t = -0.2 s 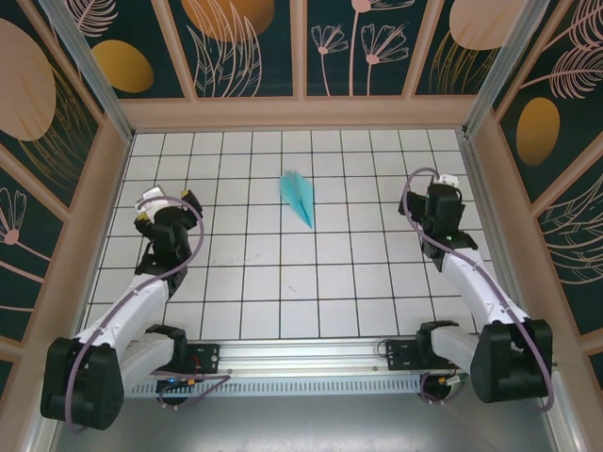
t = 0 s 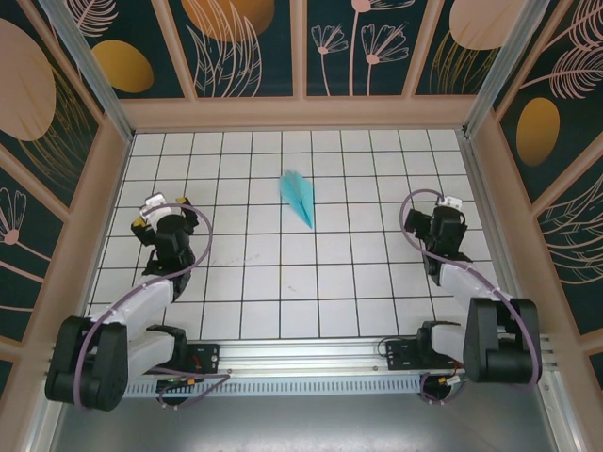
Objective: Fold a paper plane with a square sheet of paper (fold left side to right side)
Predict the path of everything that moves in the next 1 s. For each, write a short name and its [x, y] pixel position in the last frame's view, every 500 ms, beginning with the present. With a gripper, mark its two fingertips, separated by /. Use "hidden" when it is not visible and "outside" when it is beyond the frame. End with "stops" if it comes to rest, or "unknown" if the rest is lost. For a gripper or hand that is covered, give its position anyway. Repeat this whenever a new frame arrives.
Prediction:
robot's left gripper: [143, 217]/[176, 201] [150, 219]/[184, 208] [156, 211]/[190, 203]
robot's right gripper: [418, 212]/[450, 222] [407, 201]/[438, 206] [407, 202]/[438, 205]

